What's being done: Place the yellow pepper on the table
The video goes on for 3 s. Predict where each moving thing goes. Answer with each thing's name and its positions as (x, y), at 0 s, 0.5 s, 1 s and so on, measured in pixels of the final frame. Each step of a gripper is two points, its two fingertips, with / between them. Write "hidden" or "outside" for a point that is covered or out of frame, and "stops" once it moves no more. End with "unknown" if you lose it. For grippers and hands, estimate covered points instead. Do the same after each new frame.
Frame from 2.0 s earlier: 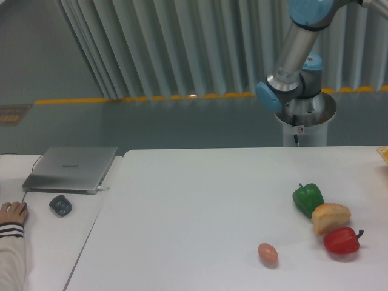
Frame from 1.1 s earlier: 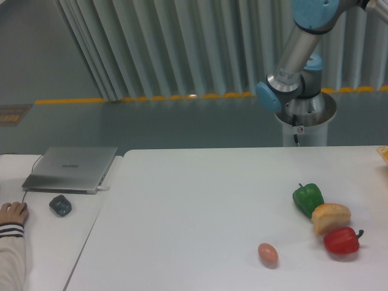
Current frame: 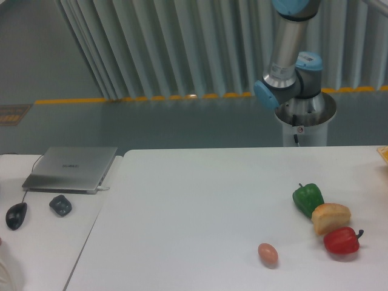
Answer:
yellow pepper: hidden hidden (380, 197) (381, 210) (382, 224) (383, 231) (383, 231)
gripper: outside outside outside/(383, 192) (385, 222)/(376, 210) outside/(372, 201) (387, 225)/(365, 199) outside/(376, 178)

